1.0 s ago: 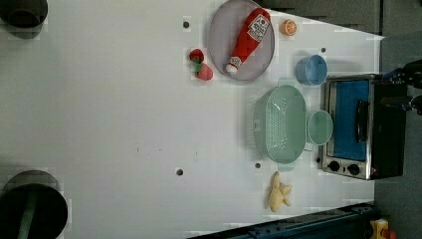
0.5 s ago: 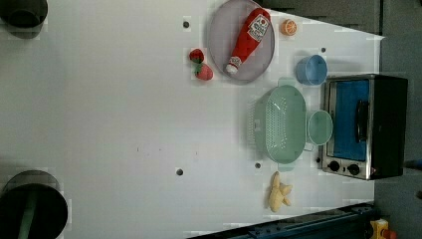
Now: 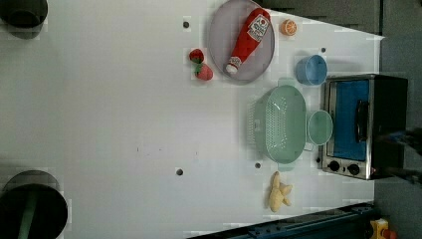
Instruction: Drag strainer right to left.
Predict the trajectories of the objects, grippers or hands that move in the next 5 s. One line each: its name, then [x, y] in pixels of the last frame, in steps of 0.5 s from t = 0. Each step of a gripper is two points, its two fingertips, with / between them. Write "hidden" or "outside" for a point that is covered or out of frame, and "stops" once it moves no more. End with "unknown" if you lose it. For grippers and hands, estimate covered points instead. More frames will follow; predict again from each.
green strainer: [280, 124] [279, 124] [276, 125] [273, 126] [268, 127] [257, 129] [235, 129] [213, 129] [196, 129] [180, 127] [165, 127]
black robot gripper: [376, 138]/[384, 171] [298, 127]/[310, 154] [281, 127]/[288, 146] [265, 127]/[267, 139] [252, 128]/[252, 136] [241, 130]/[241, 137] [216, 130]/[216, 138] [192, 131]/[192, 139] [174, 129]/[174, 136] [159, 124]/[159, 132] [147, 124]/[147, 133]

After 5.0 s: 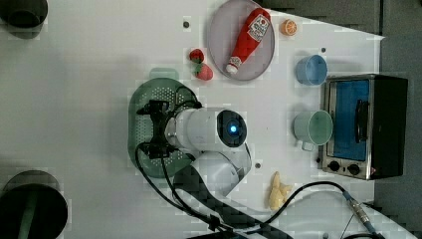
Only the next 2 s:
green strainer: [164, 127] [173, 127] stops
black robot gripper: [146, 124]/[146, 132] [156, 118]/[162, 148] [243, 90]/[259, 125] outside outside

